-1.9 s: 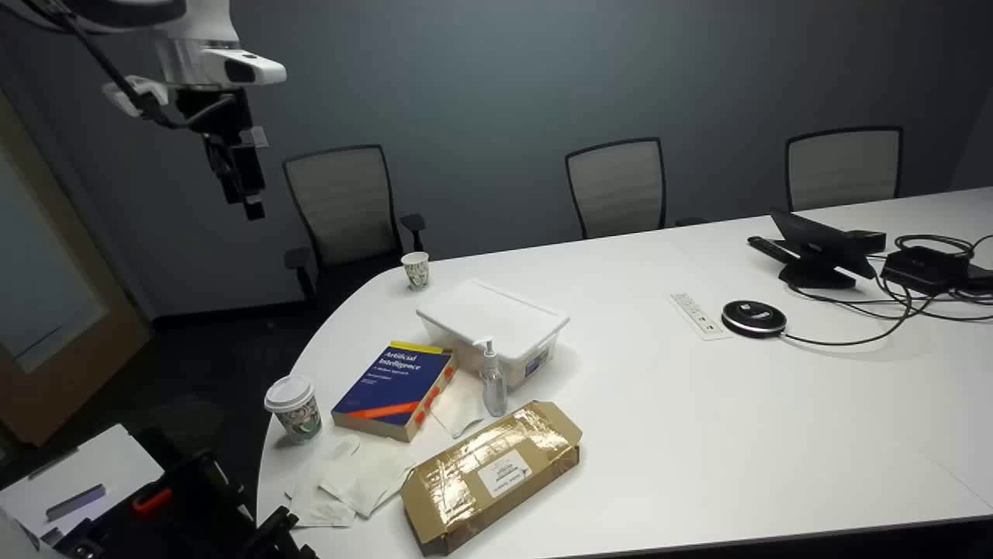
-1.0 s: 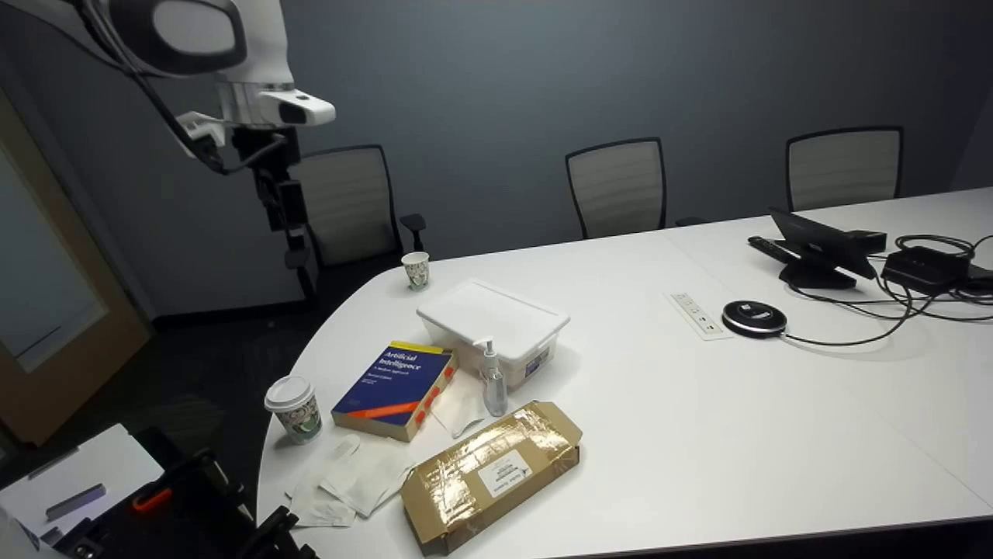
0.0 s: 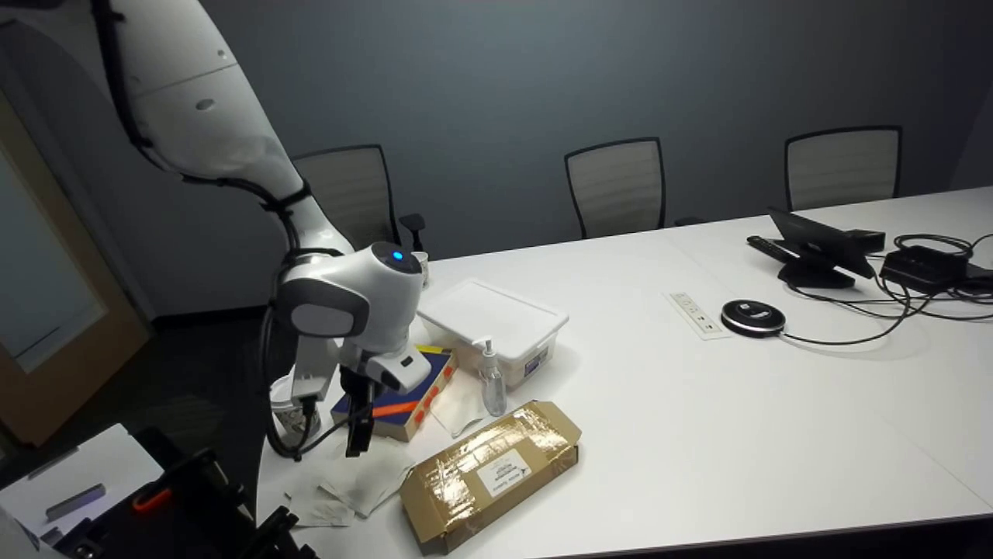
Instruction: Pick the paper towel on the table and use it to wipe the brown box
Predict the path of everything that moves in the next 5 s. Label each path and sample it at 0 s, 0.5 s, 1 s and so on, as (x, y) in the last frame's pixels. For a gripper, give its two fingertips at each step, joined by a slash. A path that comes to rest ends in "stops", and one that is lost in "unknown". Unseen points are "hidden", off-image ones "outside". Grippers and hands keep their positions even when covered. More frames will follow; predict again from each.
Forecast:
white paper towel: (346, 481) (346, 482) (346, 484) (353, 474) (359, 463) (394, 451) (433, 438) (472, 426) (501, 446) (517, 446) (529, 431)
gripper: (354, 454)/(352, 411) (354, 498)/(358, 452) (359, 508)/(362, 472) (365, 495)/(366, 485) (375, 471)/(375, 471) (390, 436)/(390, 436) (447, 422)/(447, 422) (490, 433)/(490, 433) (526, 451)/(526, 451) (539, 447)/(539, 447) (550, 433)/(550, 433)

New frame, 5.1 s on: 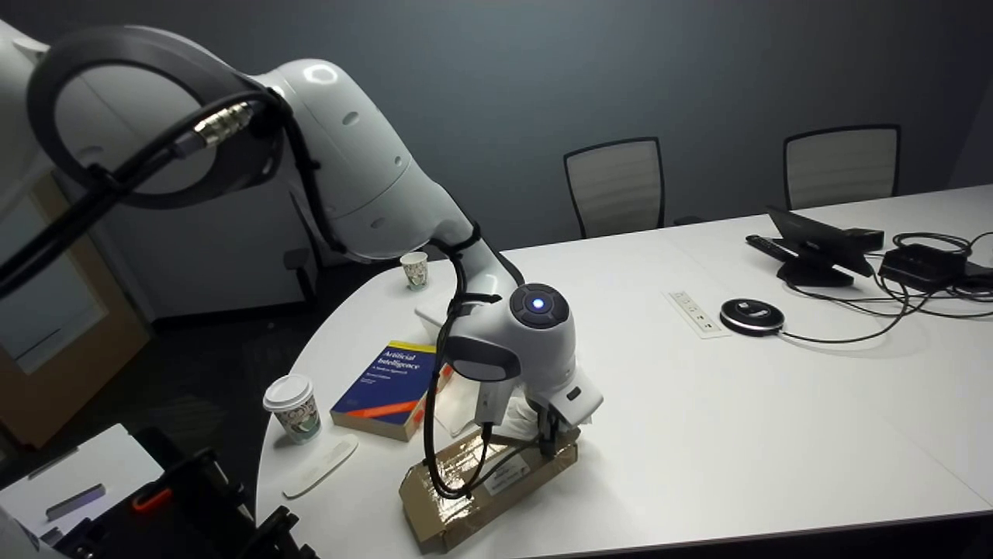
white paper towel: (532, 427) (528, 433) (516, 438) (505, 437) (491, 439) (467, 453) (442, 465) (419, 468) (397, 472) (385, 472) (381, 469)
brown cardboard box: (490, 475) (489, 476) (479, 481) (470, 482) (466, 481) (460, 484) (455, 487) (449, 488) stops
gripper: (551, 429)/(551, 429) (548, 436)/(548, 436) (541, 441)/(541, 441) (530, 437)/(530, 437) (513, 435)/(513, 435) (486, 458)/(486, 458) (467, 471)/(467, 471) (446, 472)/(446, 472) (416, 480)/(416, 480) (399, 498)/(399, 498) (373, 509)/(373, 509)

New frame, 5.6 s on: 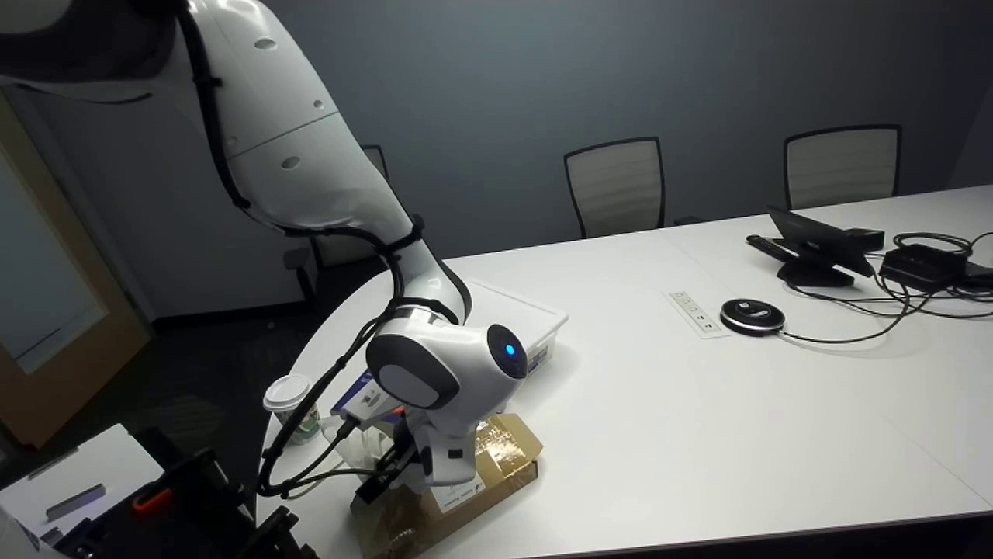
white paper towel: (375, 466) (406, 463) (420, 468) (419, 472) (429, 454) (447, 450) (464, 460) (455, 471) (437, 466) (417, 456) (396, 445)
gripper: (378, 477)/(378, 477) (410, 473)/(410, 473) (430, 479)/(430, 479) (422, 489)/(422, 489) (432, 468)/(432, 468) (459, 455)/(459, 455) (478, 475)/(478, 475) (467, 496)/(467, 496) (455, 481)/(455, 481) (468, 475)/(468, 475) (424, 464)/(424, 464)

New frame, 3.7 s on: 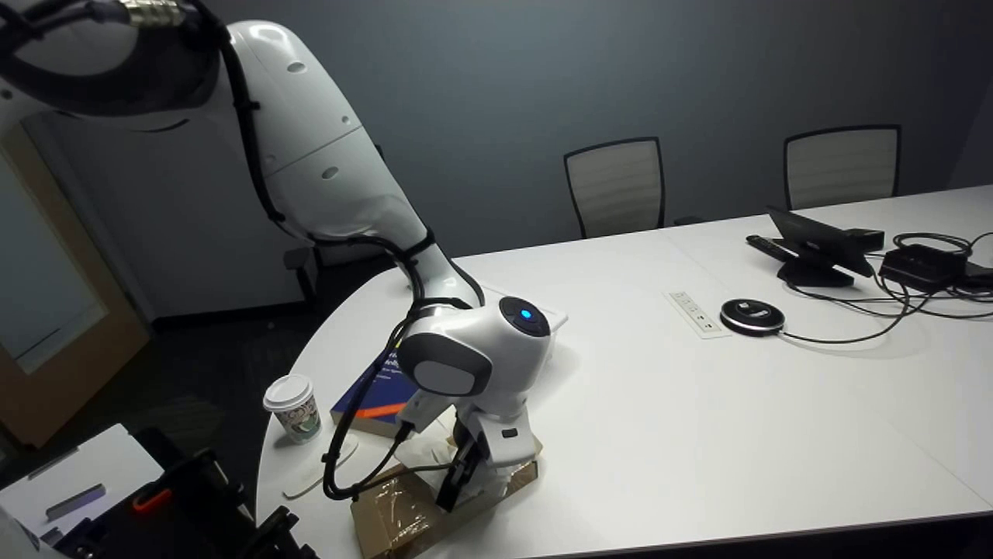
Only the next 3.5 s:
white paper towel: (448, 472) (428, 461) (407, 451) (379, 437) (324, 423) (298, 431) (307, 451) (316, 471)
gripper: (459, 489)/(459, 489) (459, 476)/(459, 476) (454, 473)/(454, 473) (390, 454)/(390, 454) (321, 439)/(321, 439) (296, 446)/(297, 442) (313, 447)/(322, 421) (330, 438)/(340, 403)

